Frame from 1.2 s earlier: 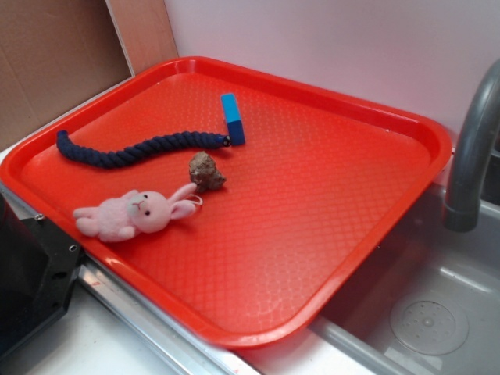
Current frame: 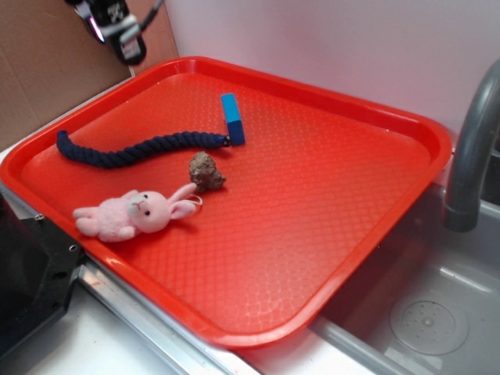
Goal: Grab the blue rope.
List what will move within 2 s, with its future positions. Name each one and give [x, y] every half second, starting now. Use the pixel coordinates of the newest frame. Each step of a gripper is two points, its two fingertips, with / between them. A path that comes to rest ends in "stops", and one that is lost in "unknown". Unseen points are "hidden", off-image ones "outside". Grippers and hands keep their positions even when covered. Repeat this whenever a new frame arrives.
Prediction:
dark blue rope: [137, 152] [137, 152] [138, 148] [137, 146] [126, 126]
robot's right gripper: [117, 43]/[140, 59] [161, 96]/[168, 121] [193, 133]/[195, 158] [202, 135]/[204, 148] [170, 111]/[178, 123]

